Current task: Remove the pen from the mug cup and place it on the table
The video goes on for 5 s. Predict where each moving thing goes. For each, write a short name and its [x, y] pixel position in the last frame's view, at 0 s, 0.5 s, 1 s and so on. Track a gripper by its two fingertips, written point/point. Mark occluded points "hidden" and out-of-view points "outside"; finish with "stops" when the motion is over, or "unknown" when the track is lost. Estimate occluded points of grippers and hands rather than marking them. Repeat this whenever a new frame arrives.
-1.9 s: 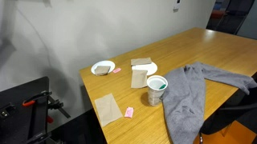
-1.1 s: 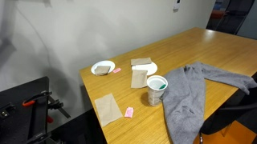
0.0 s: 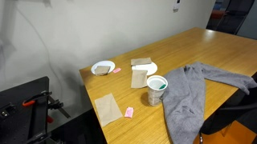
gripper: outside [104, 7]/[110, 4] [121, 29]/[128, 20] [131, 49]/[137, 39] [135, 63]/[140, 52] [137, 65]/[141, 54] [142, 65]/[145, 53] [151, 72]/[154, 59] [153, 78]/[156, 64] [153, 79]/[156, 66] [155, 79]/[156, 72]

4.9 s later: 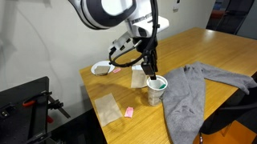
gripper: [154, 79]/[156, 71] [157, 82]/[158, 75] [160, 83]/[161, 78] [162, 84]/[163, 79] [162, 85]/[163, 81] [161, 86]/[162, 81] [161, 88]/[162, 83] [162, 89]/[162, 84] [162, 87]/[162, 85] [163, 87]/[163, 86] [162, 82]/[162, 80]

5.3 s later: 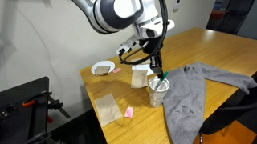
green-capped marker pen: [159, 84] [163, 66] [157, 47] [137, 46] [120, 52] [113, 63] [115, 70] [119, 77] [122, 83] [124, 89] [126, 95]
gripper: [161, 77]/[162, 76] [165, 59]/[165, 58] [157, 38]/[157, 36] [136, 40]/[136, 38] [120, 47]/[121, 45] [114, 59]/[115, 57] [115, 69]/[117, 68] [121, 74]/[122, 73] [124, 81]/[125, 79] [125, 85]/[129, 77] [129, 82]/[133, 71]

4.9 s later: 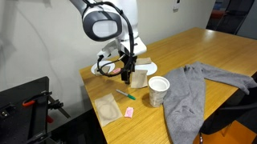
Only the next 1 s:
gripper: [128, 83]/[133, 72] [128, 69]/[132, 59] [124, 49]/[128, 40]

